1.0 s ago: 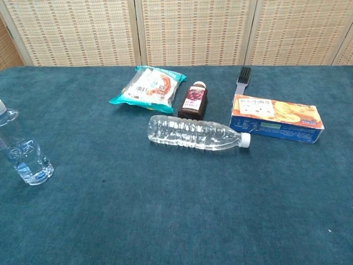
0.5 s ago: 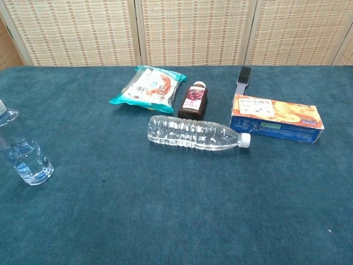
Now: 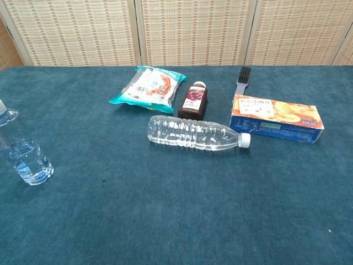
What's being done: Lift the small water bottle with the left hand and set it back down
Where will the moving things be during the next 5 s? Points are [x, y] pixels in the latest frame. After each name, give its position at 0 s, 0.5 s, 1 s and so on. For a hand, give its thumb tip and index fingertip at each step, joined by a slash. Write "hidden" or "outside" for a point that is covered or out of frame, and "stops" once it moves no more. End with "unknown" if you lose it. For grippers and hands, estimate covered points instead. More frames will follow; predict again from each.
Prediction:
small clear water bottle with white cap: [23, 146] [23, 146] [23, 146] [23, 146] [24, 145] [21, 130] [5, 109] [15, 90] [8, 99] [4, 101] [16, 95]
left black robot hand: outside outside outside [15, 138]/[8, 101] [28, 142]/[28, 113] [26, 119]/[27, 106] [14, 101]/[13, 87] [3, 83]/[4, 57] [5, 79]/[6, 71] [6, 97]/[5, 85] [4, 72]/[8, 64]

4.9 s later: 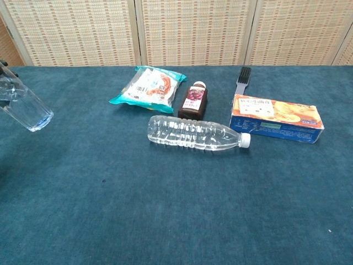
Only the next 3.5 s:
small clear water bottle with white cap: [18, 96] [11, 89] [9, 72] [9, 72] [22, 112] [26, 122] [25, 122] [21, 123]
left black robot hand: [2, 71]/[7, 63] [12, 72]/[13, 63] [11, 54]/[10, 46] [9, 53]/[9, 43] [32, 103]/[31, 91] [35, 117]/[29, 89] [25, 117]/[24, 81] [13, 110]/[14, 72]

